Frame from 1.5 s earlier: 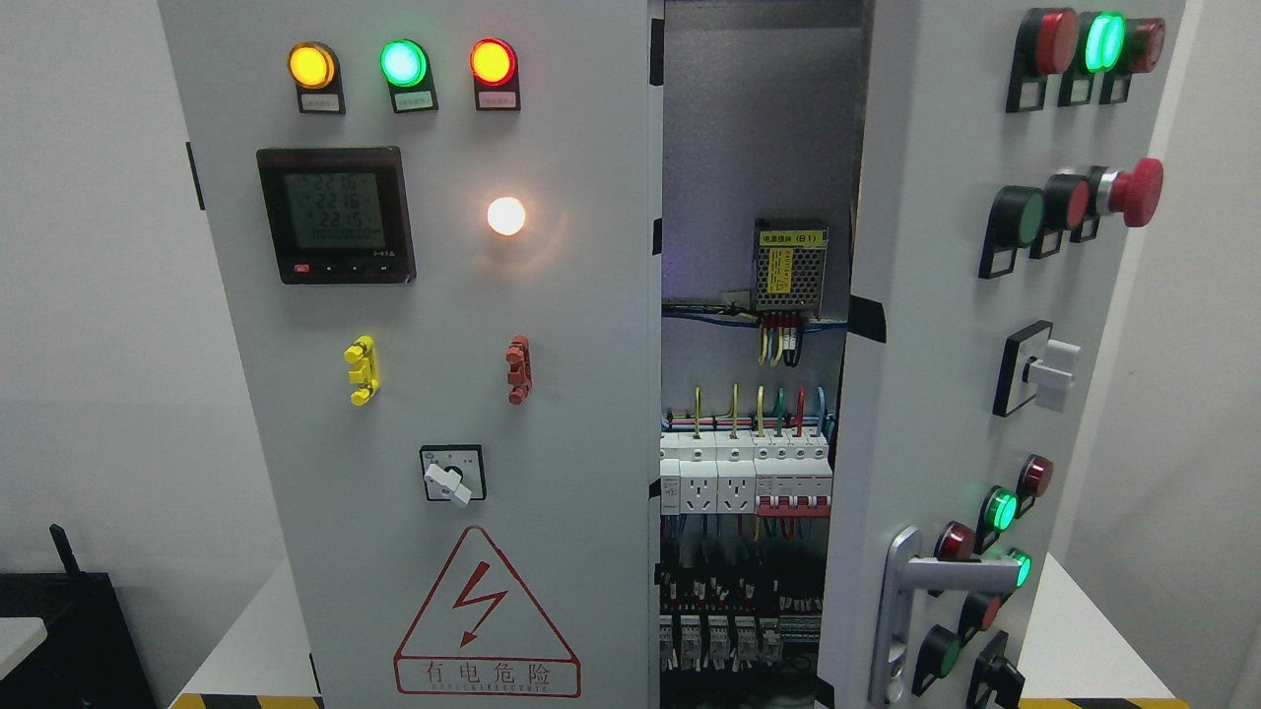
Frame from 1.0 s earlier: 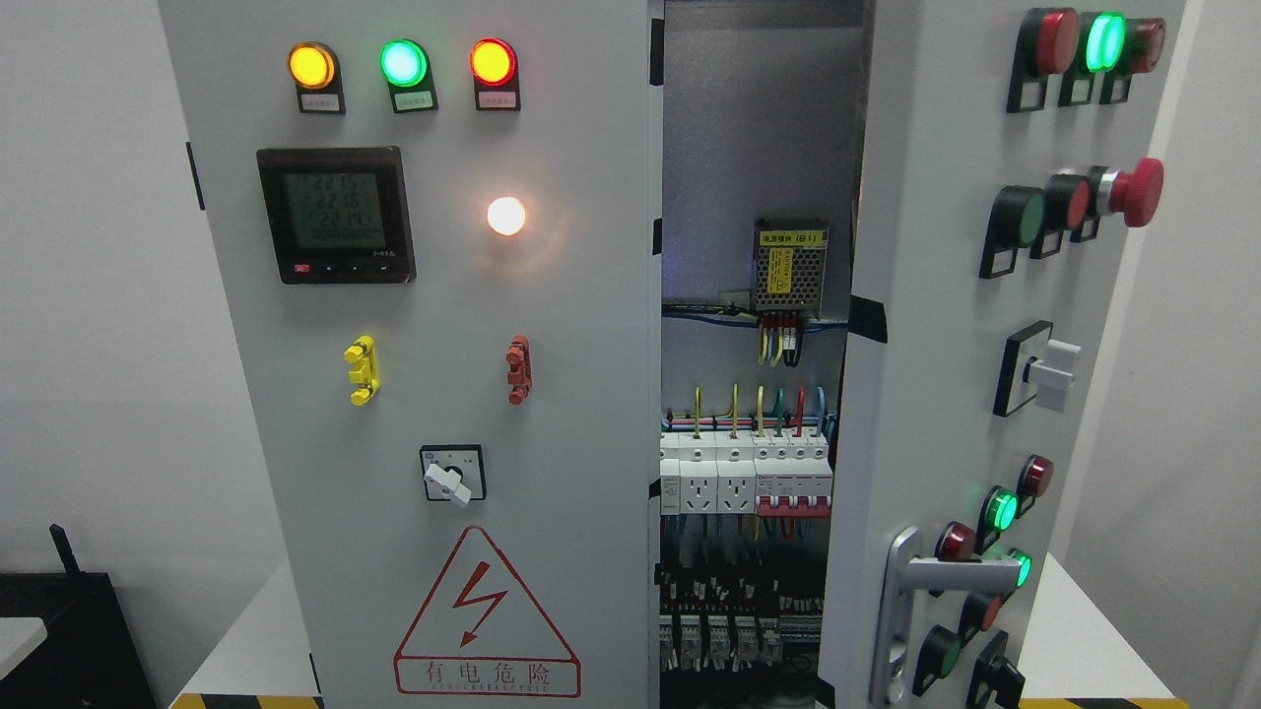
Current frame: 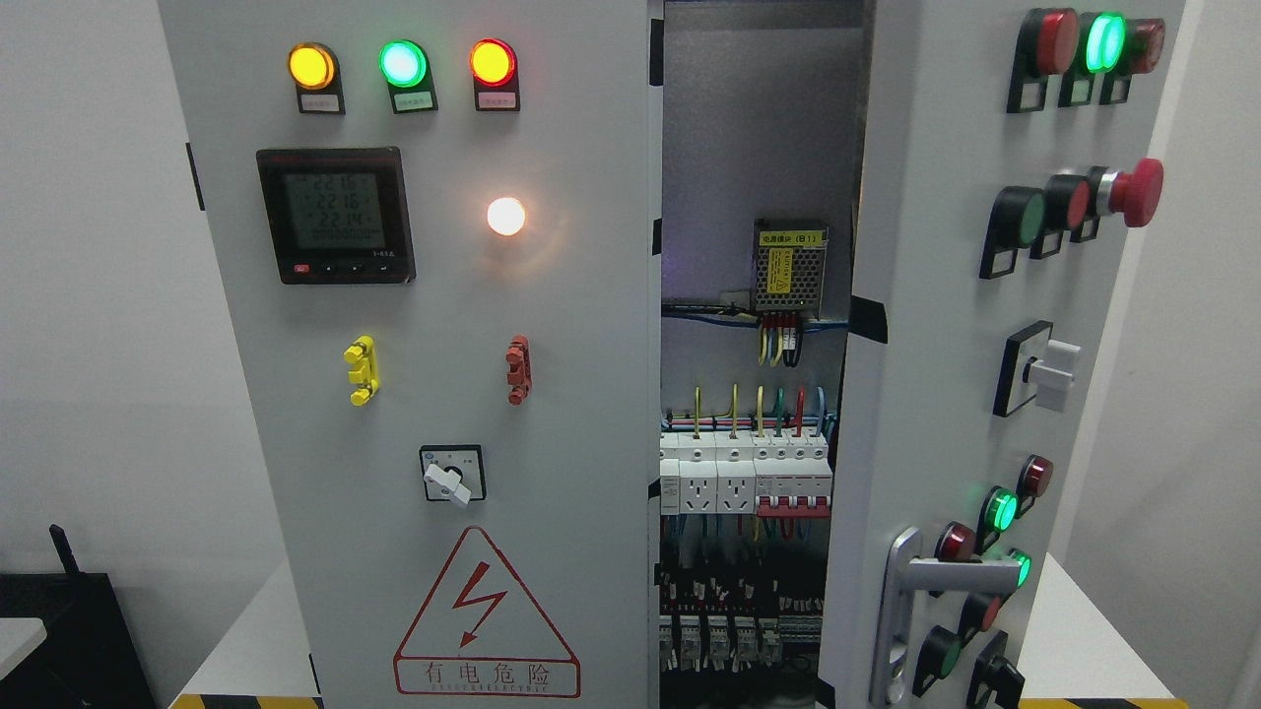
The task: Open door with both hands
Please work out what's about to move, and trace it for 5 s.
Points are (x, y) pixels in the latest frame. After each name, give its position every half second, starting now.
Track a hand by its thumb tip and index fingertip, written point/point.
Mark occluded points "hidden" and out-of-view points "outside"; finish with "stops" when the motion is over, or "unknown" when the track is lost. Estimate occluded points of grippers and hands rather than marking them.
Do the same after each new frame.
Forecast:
left robot hand: outside outside outside outside (0, 660)/(65, 670) (0, 572)/(149, 588) (0, 503)/(206, 530) (15, 466)/(276, 488) (100, 449)/(360, 483) (215, 439)/(454, 488) (329, 313)/(569, 382)

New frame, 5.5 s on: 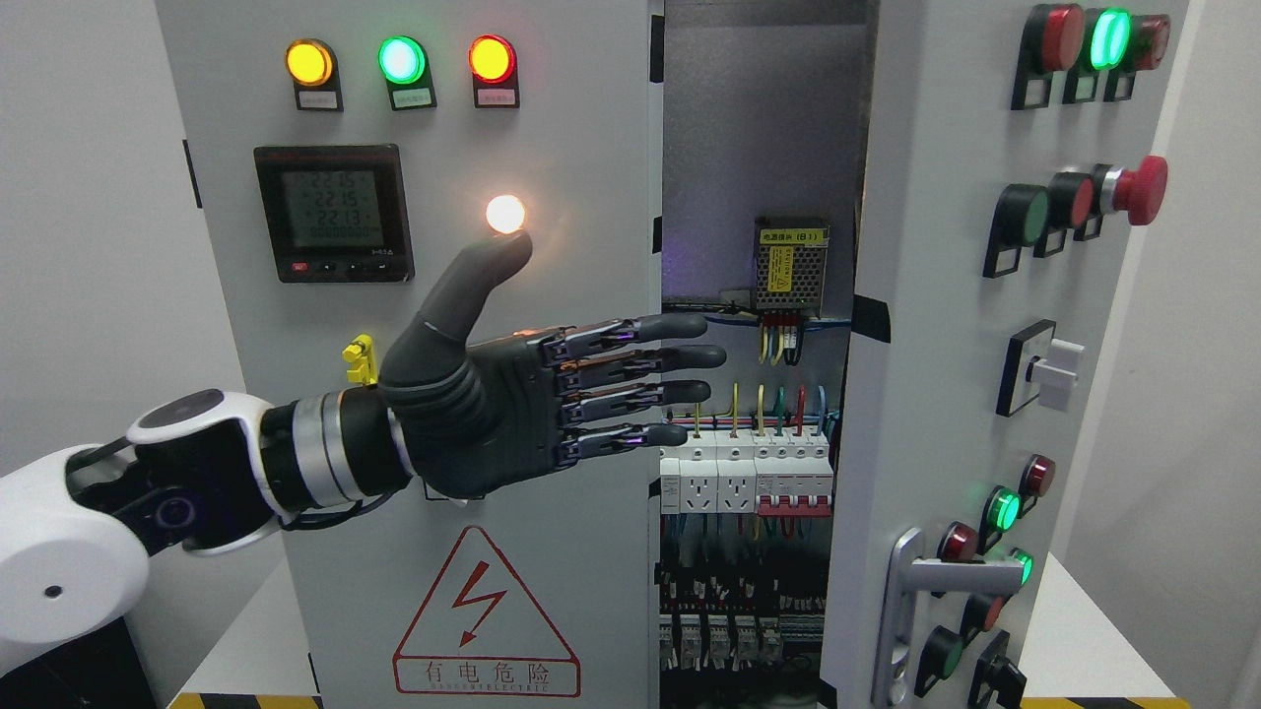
grey cabinet door with handle and buttons: (983, 339) (983, 339) (983, 339) (1049, 340) (1120, 352) (1155, 371) (1164, 380) (1168, 386) stops
left robot hand: (526, 242)/(703, 325) (688, 259)/(833, 348) (815, 264)/(930, 364) (890, 264)/(1013, 367) (977, 272)/(1114, 384) (1069, 287)/(1210, 408) (1155, 301)/(1259, 423) (1223, 311)/(1259, 431) (1258, 340)/(1259, 458) (1259, 368)/(1259, 492) (1100, 339)/(1205, 431)

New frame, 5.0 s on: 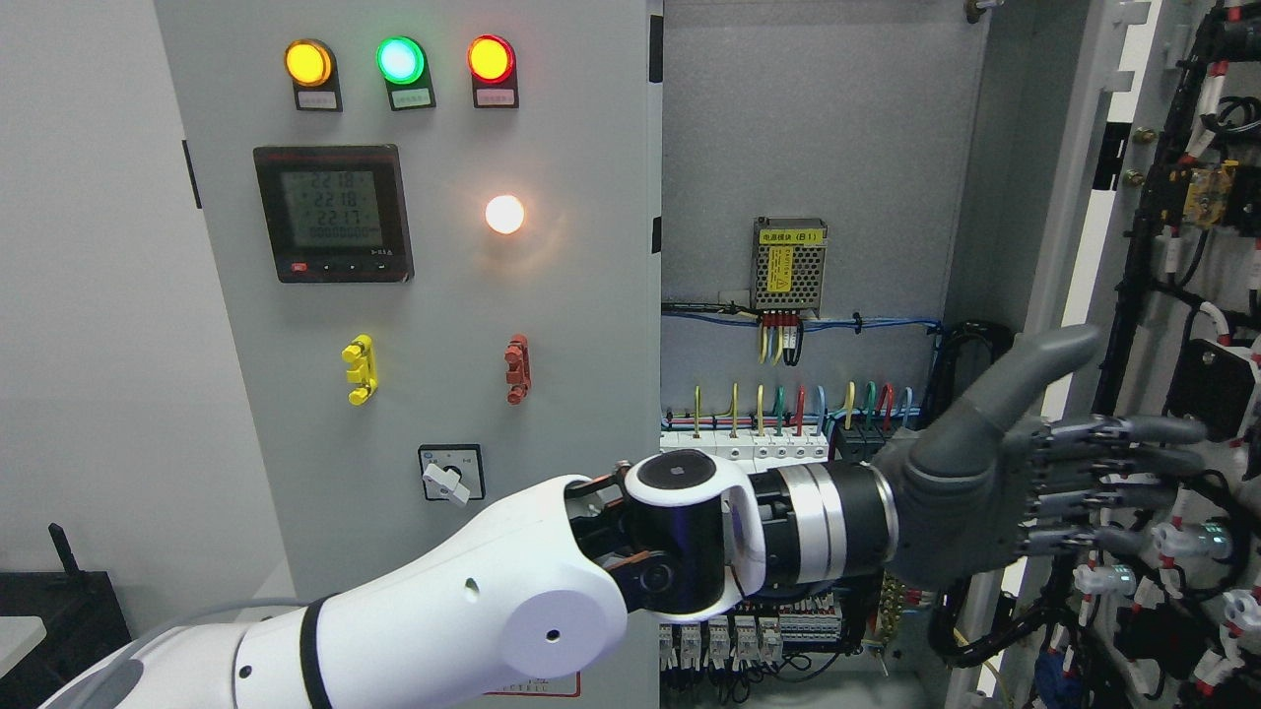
left robot hand: (1097, 339)/(1204, 429) (797, 390)/(911, 459) (586, 527)/(700, 584) outside outside outside outside outside outside outside outside

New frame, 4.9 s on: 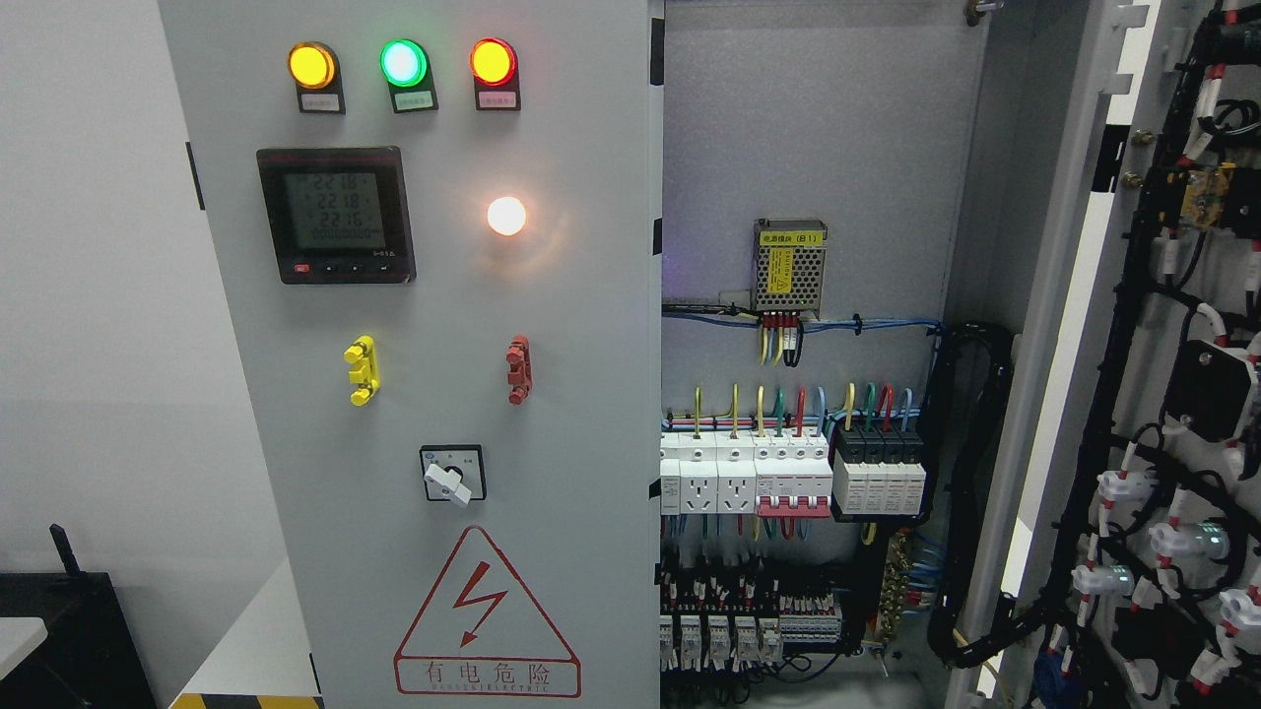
robot's right hand: outside outside outside outside outside outside outside outside outside outside (723, 697)

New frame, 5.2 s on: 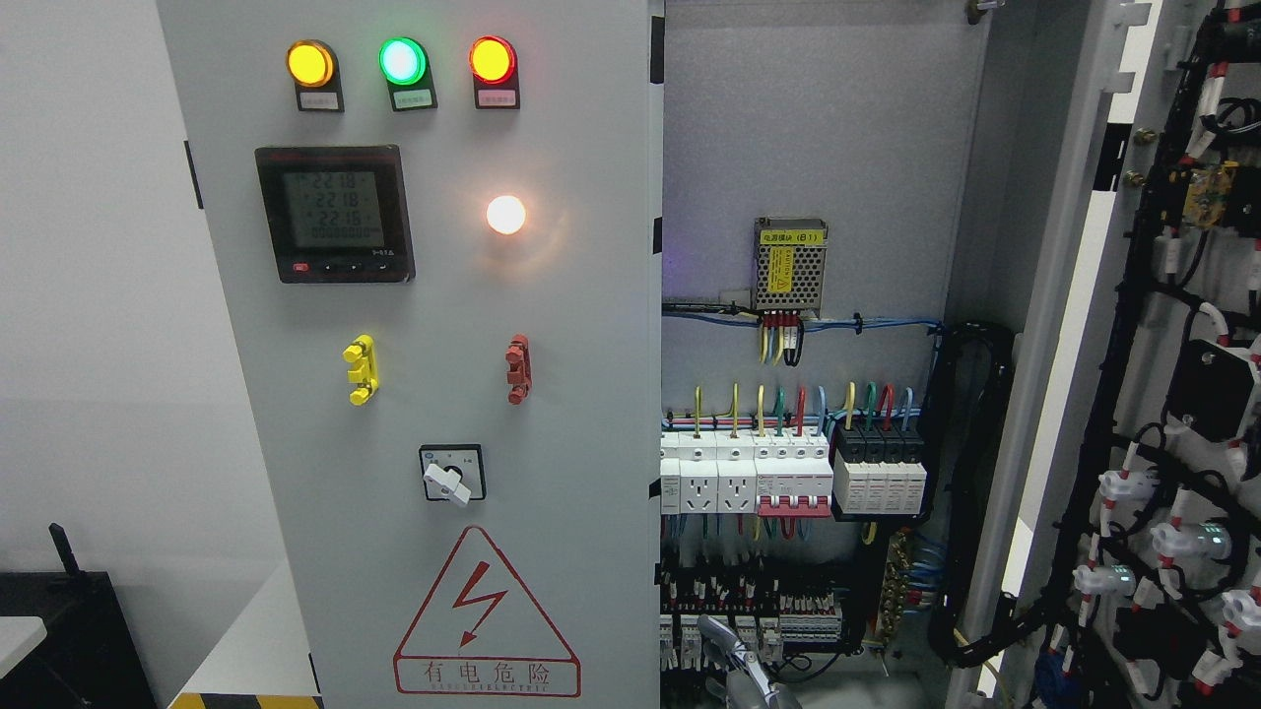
right robot hand: (735, 676)/(701, 622) (723, 638)/(691, 595) (714, 605)/(684, 572) (712, 582)/(680, 557) (713, 571)/(681, 547) (707, 568)/(675, 546) (699, 564)/(664, 543) (692, 558)/(655, 539) (688, 552)/(648, 536) stops

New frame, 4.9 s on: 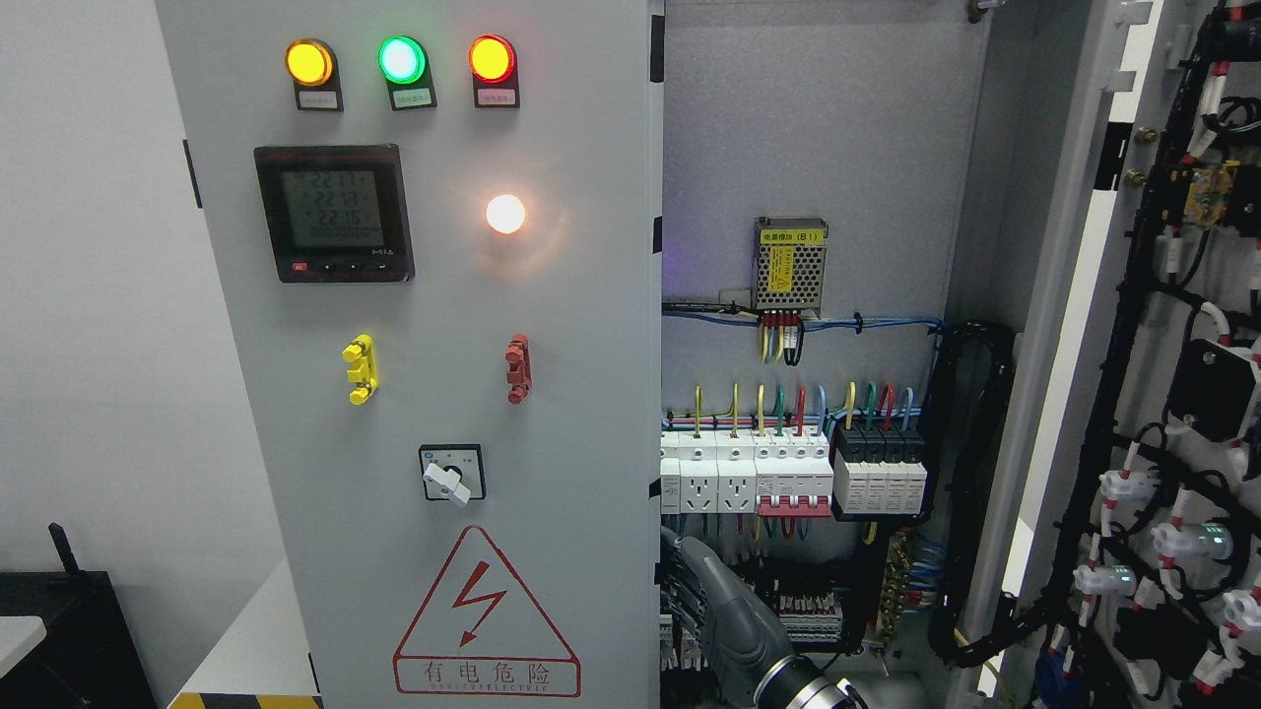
right robot hand: (688, 544)/(646, 530) (694, 542)/(646, 530) (699, 540)/(646, 528) (699, 538)/(646, 527) (696, 534)/(643, 524) (691, 535)/(638, 526) (690, 532)/(634, 524) (686, 530)/(633, 524) (683, 533)/(631, 530) (676, 543)/(627, 545) (666, 553)/(621, 559)

